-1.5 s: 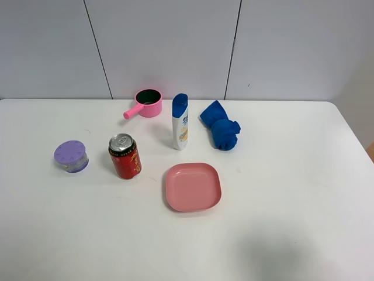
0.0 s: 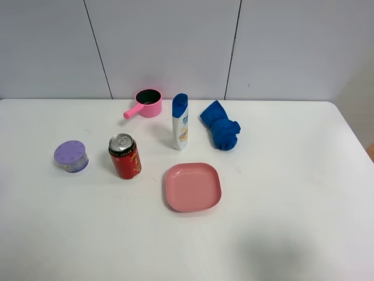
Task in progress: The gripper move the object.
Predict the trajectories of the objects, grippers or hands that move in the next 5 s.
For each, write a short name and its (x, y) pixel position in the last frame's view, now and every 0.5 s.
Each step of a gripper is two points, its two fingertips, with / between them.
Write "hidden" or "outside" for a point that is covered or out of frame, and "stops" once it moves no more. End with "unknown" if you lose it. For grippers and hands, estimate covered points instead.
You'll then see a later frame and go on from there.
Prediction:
red drink can: (125, 156) (125, 156) (125, 156) (125, 156) (125, 156) (125, 156) (125, 156) (125, 156) (125, 156) (121, 151) (118, 130)
black robot gripper: outside outside (86, 146)/(88, 139) (99, 135)/(103, 128) (122, 144)/(126, 137) (132, 151)/(132, 139) (137, 151)/(131, 136) (137, 165)/(129, 147) (137, 168)/(129, 151) (132, 161)/(126, 147) (132, 140)/(125, 125)

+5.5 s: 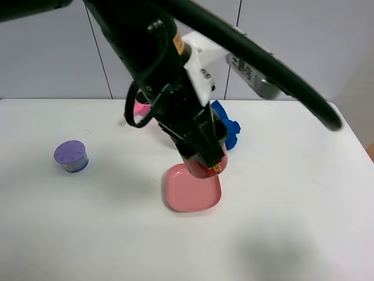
red drink can: (202, 150) (230, 149) (230, 149) (245, 161) (254, 162) (247, 175) (245, 177) stops
black robot gripper: (215, 165)/(208, 148) (245, 168)/(233, 149) (244, 164)/(233, 148) (257, 175)/(246, 158) (265, 178)/(253, 161) (257, 191)/(248, 174) (254, 196)/(247, 177) (252, 200)/(246, 181) (250, 171)/(245, 153) (248, 133)/(245, 116) (245, 96)/(245, 80)

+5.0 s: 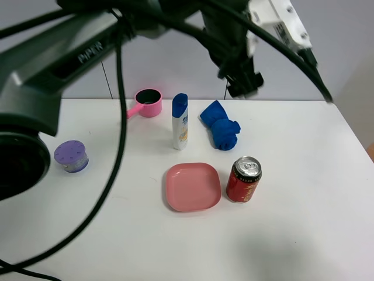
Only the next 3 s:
black robot gripper: (245, 96)/(245, 80) (146, 9)/(148, 1) outside outside outside outside outside

